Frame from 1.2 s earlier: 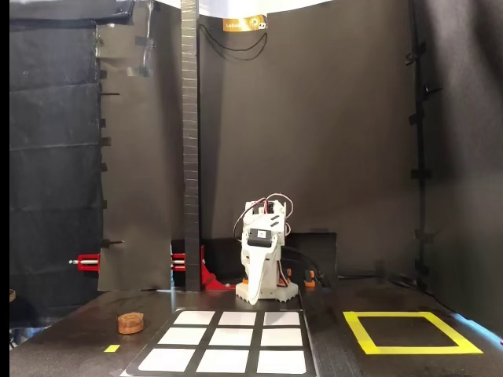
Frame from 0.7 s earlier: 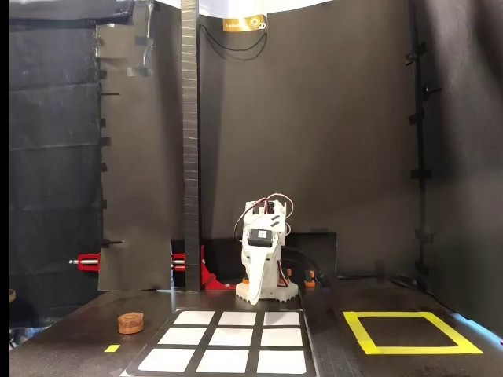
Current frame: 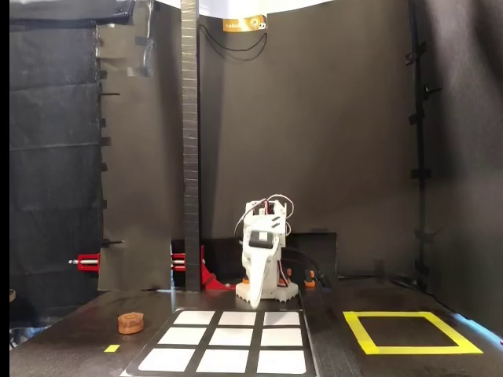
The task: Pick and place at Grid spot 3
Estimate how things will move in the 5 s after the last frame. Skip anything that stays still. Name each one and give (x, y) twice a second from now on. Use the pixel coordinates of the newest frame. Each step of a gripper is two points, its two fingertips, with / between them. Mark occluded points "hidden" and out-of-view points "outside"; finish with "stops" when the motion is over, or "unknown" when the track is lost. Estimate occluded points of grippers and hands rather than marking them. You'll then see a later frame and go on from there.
brown wooden disc: (130, 323) (130, 323) (130, 323) (130, 323) (130, 323) (130, 323) (130, 323) (129, 322) (141, 286) (176, 265) (209, 272)
gripper: (241, 299)/(241, 299) (230, 271)/(230, 271) (218, 284)/(218, 284) (163, 276)/(163, 276) (118, 264)/(118, 264) (113, 271)/(124, 282) (105, 312)/(120, 328) (108, 334)/(119, 347) (116, 309)/(125, 317) (143, 267)/(152, 273) (207, 280)/(203, 286)

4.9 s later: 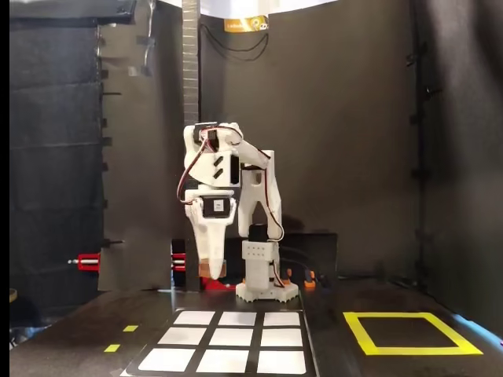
brown wooden disc: (212, 269) (197, 285) (179, 317) (166, 351) stops
gripper: (193, 279)/(192, 286) (206, 283)/(197, 290) (148, 328)/(152, 338) (140, 369)/outside (151, 346)/outside (187, 286)/(192, 299) (204, 291)/(197, 293) (212, 269)/(211, 269) (238, 277)/(238, 277) (242, 296)/(242, 296) (242, 296)/(242, 296)

